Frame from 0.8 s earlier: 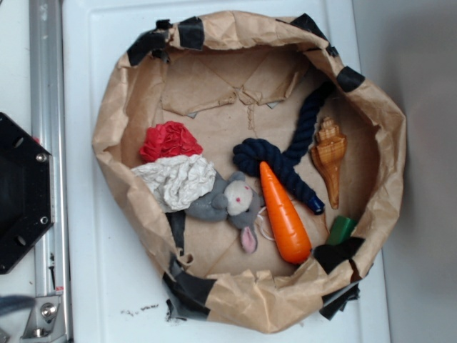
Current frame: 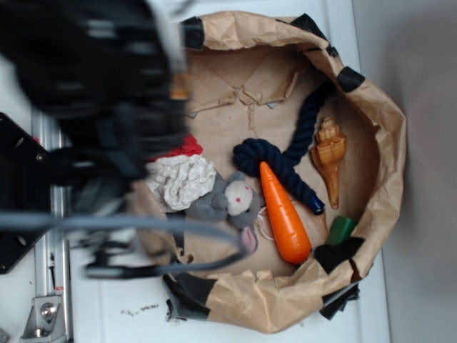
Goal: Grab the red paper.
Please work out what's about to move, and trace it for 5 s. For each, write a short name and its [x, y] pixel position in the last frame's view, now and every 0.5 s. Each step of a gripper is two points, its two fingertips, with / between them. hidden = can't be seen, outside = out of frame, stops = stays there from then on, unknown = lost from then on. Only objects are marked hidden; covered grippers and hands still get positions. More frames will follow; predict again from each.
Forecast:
red crumpled paper: [170, 144] [170, 144] [170, 144] [170, 144] [170, 144] [168, 150] [166, 160] [172, 163] [179, 161] [176, 147] [168, 130]
white crumpled paper: [176, 182] [176, 182] [176, 182] [176, 182] [176, 182] [175, 187] [172, 198] [174, 202] stops
dark blue knotted rope: [287, 152] [287, 152] [287, 152] [287, 152] [287, 152] [287, 152] [288, 153] [291, 155] [295, 160] [294, 160] [291, 159]
robot's right gripper: [124, 134]/[109, 229] [208, 137]/[184, 200] [206, 125]/[183, 185] [205, 126]/[181, 186] [196, 97]/[154, 149] [229, 110]/[187, 153] [226, 154]/[177, 188] [226, 184]/[177, 217] [229, 190]/[203, 209] [219, 178]/[206, 190] [235, 135]/[202, 170]

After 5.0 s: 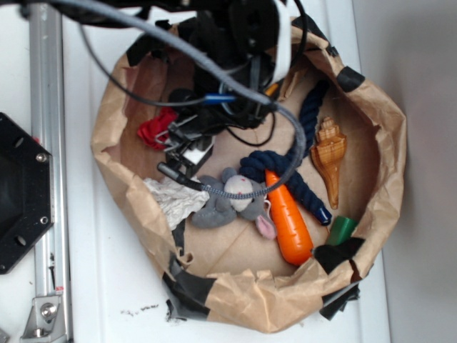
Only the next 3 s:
red crumpled paper: [168, 130] [166, 132] [166, 132] [171, 129] [182, 126] [203, 126] [224, 125]
white crumpled paper: [176, 200] [177, 199] [179, 198] [184, 195] [186, 190] [184, 183] [181, 177]
robot's right gripper: [235, 135]/[202, 170] [221, 136]/[177, 177] [205, 147]/[159, 185] [207, 157]/[174, 186] [224, 157]/[206, 178] [259, 155]/[247, 173] [273, 170]/[265, 189]

